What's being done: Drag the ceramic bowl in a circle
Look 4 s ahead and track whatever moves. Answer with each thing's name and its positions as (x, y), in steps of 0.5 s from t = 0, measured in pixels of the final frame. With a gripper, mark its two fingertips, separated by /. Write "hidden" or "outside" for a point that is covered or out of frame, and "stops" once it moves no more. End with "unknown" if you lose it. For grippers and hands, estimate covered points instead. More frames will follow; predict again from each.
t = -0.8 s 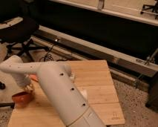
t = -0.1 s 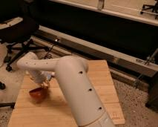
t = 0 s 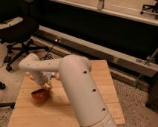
red ceramic bowl: (40, 95) (52, 101) hidden hidden hidden hidden (5, 124) (7, 114) (16, 105)
robot's right gripper: (49, 89)/(48, 90) (61, 95)/(60, 96) (59, 107)/(58, 108) (48, 122)/(47, 123) outside (13, 126)/outside (12, 117)/(11, 119) (15, 107)/(14, 108) (26, 97)/(24, 97)

